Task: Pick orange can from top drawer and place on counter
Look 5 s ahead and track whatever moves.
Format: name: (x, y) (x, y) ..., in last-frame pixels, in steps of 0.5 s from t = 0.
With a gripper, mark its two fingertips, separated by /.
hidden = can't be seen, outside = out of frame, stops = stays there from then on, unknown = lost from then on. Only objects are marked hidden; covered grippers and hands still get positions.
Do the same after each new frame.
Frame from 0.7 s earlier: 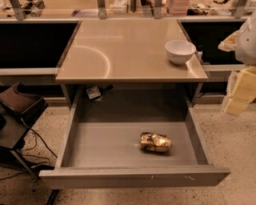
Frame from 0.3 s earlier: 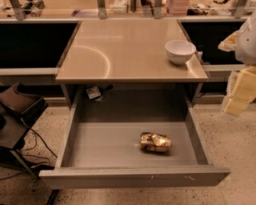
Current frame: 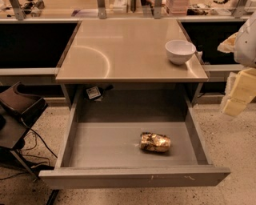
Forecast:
robot gripper with yellow fingers: (226, 119)/(218, 49) (197, 129)/(193, 67) (182, 135)/(179, 78) (169, 140)/(166, 89) (148, 151)/(149, 105) (134, 161)/(136, 117) (132, 157)/(138, 117) (137, 152)/(146, 115) (142, 155)/(151, 121) (144, 155)/(152, 128) (144, 148)/(149, 128)

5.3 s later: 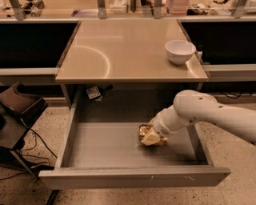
orange can: (153, 135) (157, 111) (161, 77) (163, 67) (161, 59) (154, 47) (146, 34) (138, 41) (135, 47) stops
robot gripper with yellow fingers: (143, 143)/(148, 125) (147, 119)/(151, 102) (150, 86)/(155, 67) (152, 76)/(158, 57) (149, 68)/(156, 49) (143, 56)/(149, 37) (137, 43)/(142, 25) (129, 50)/(135, 33) (126, 55)/(132, 39) stops

